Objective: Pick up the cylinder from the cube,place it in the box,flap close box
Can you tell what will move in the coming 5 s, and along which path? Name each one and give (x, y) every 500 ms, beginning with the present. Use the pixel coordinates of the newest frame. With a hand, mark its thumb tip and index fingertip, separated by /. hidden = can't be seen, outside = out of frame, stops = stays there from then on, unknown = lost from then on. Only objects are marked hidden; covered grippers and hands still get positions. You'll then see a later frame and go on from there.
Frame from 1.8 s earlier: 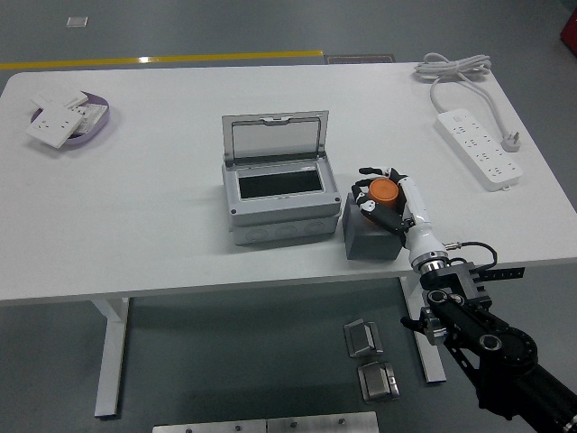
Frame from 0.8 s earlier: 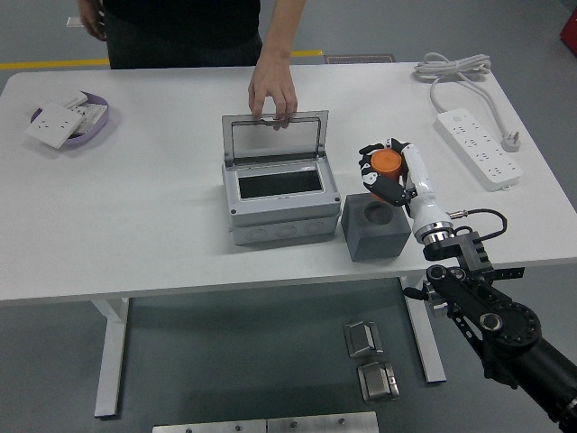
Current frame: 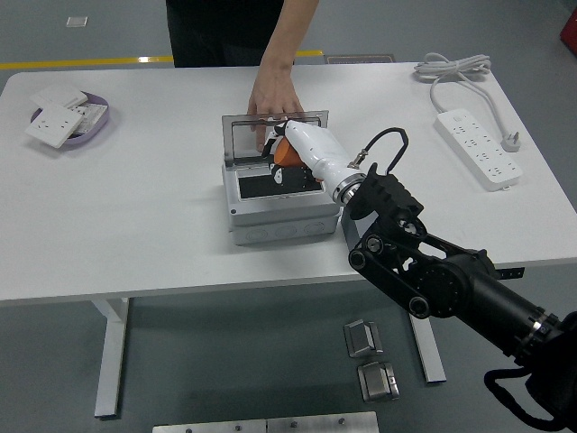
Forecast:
orange cylinder: (295, 158) (279, 171) (285, 174) (283, 178) (282, 181) stops
transparent hinged box lid: (275, 138) (275, 138) (275, 138) (275, 138) (275, 138) (275, 138) (275, 140) (274, 146) (276, 164) (279, 178) (280, 179)
black and white robot hand: (272, 166)/(263, 153) (259, 184)/(247, 168) (267, 185)/(253, 161) (259, 193)/(252, 156) (259, 159)/(258, 116) (266, 124)/(272, 79) (285, 133)/(294, 91) (271, 156)/(274, 113) (265, 182)/(264, 138) (285, 174)/(287, 131) (357, 139)/(368, 104)
human hand on the right: (252, 129)/(261, 151) (246, 117)/(259, 147) (244, 115)/(259, 146) (246, 115)/(260, 147) (246, 115)/(261, 149) (246, 115)/(261, 152) (247, 116)/(260, 152) (249, 121)/(260, 151) (251, 123)/(260, 150) (200, 117)/(213, 132) outside

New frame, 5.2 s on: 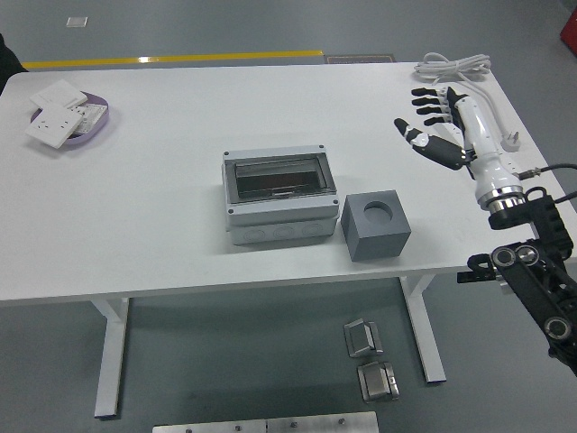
black and white robot hand: (397, 121)/(412, 92) (508, 113)/(522, 100) (538, 111)/(552, 102) (564, 103)/(572, 95) (575, 104)/(575, 95) (570, 104)/(575, 95) (570, 103)/(575, 94) (541, 101)/(552, 92) (509, 104)/(526, 89) (490, 108)/(508, 87) (477, 112)/(492, 89)

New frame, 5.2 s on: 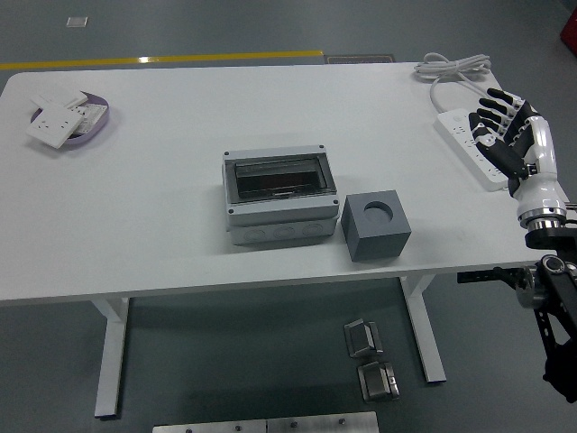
orange cylinder: (281, 183) (281, 183) (281, 183) (281, 183) (281, 183) (281, 183) hidden hidden (387, 206) (382, 202) (382, 202)
transparent hinged box lid: (280, 179) (280, 179) (280, 179) (280, 179) (280, 179) (275, 139) stops
black and white robot hand: (472, 115)/(488, 91) (472, 116)/(489, 93) (475, 116)/(492, 93) (475, 116)/(493, 94) (479, 115)/(496, 94) (483, 115)/(499, 94) (481, 116)/(496, 98) (481, 120)/(497, 102) (485, 121)/(499, 103) (487, 121)/(500, 105) (447, 134)/(461, 117)
human hand on the right: outside outside outside (170, 75)/(185, 78) (261, 145)/(270, 205) (264, 117)/(260, 133) (248, 181)/(227, 199) (252, 180)/(229, 198) (383, 190)/(396, 201) (352, 144)/(380, 141) outside
human hand on the left: outside outside outside outside outside (140, 3)/(133, 11) (176, 0)/(169, 5) (180, 0)/(174, 3) (160, 2)/(156, 11) (97, 17)/(88, 28) outside

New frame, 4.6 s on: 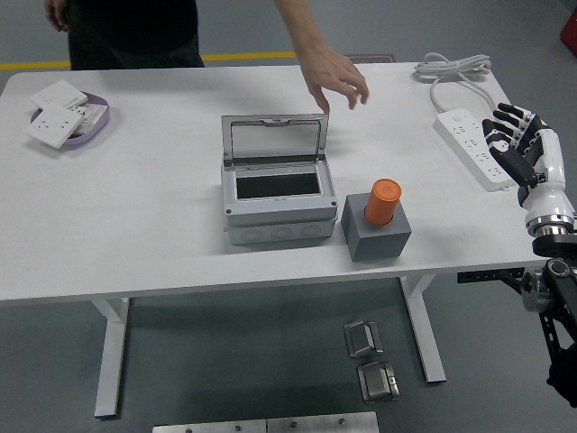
orange cylinder: (382, 202) (382, 202) (382, 202) (382, 202) (382, 202) (382, 202) (382, 202) (383, 197) (376, 175) (312, 154) (276, 164)
black and white robot hand: (485, 121)/(499, 106) (438, 138)/(452, 120) (398, 154)/(410, 133) (374, 165)/(382, 143) (362, 177)/(369, 155) (359, 186)/(365, 165) (363, 191)/(365, 169) (366, 189)/(362, 170) (357, 167)/(352, 153) (288, 158)/(279, 145) (252, 173)/(243, 163)
human hand on the right: (326, 113)/(352, 108) outside outside outside outside outside outside (209, 85)/(215, 94) (255, 129)/(266, 149) (256, 119)/(266, 148) (256, 113)/(266, 144)
human hand on the left: (66, 22)/(64, 31) outside outside outside outside outside outside outside outside (154, 25)/(155, 34) (155, 30)/(154, 40)

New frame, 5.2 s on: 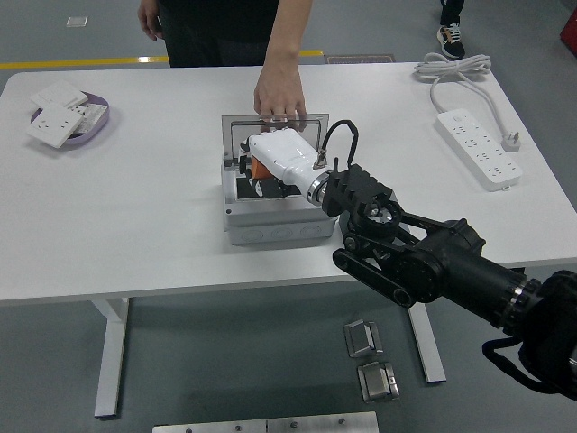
orange cylinder: (272, 170) (282, 174) (290, 186) (281, 193) stops
transparent hinged box lid: (274, 140) (274, 140) (274, 140) (274, 140) (274, 140) (274, 141) (274, 145) (274, 154) (276, 173) (278, 184) (279, 184)
black and white robot hand: (250, 178)/(242, 170) (261, 187)/(245, 163) (252, 196)/(248, 158) (259, 117)/(265, 83) (271, 107)/(280, 79) (280, 124)/(289, 99) (263, 137)/(267, 111) (264, 161)/(268, 136) (264, 179)/(268, 155) (284, 162)/(288, 138) (354, 121)/(362, 102)
human hand on the right: (257, 112)/(266, 144) (257, 112)/(266, 146) (257, 112)/(266, 148) (257, 112)/(266, 152) (257, 112)/(266, 152) (257, 114)/(266, 152) (259, 119)/(266, 152) (259, 124)/(265, 148) (258, 127)/(265, 149) (254, 128)/(264, 139) outside
human hand on the left: (156, 31)/(155, 40) (158, 29)/(157, 38) (158, 27)/(157, 36) (158, 27)/(157, 36) (158, 27)/(157, 36) (159, 27)/(159, 36) (161, 23)/(162, 32) (150, 14)/(152, 25) (144, 10)/(147, 21) outside outside

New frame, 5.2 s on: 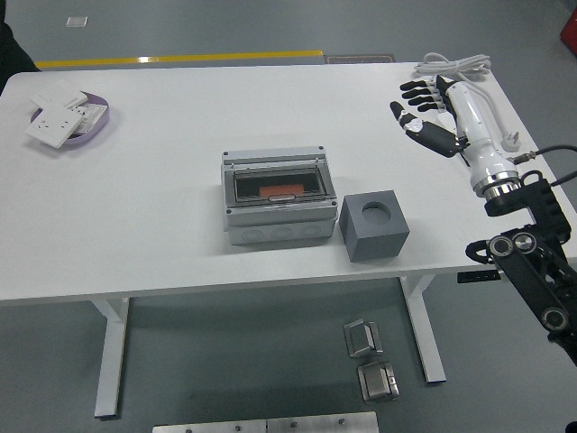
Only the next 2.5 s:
black and white robot hand: (392, 105)/(401, 88) (508, 128)/(503, 93) (523, 98)/(520, 91) (531, 99)/(530, 92) (536, 101)/(537, 91) (538, 103)/(539, 93)

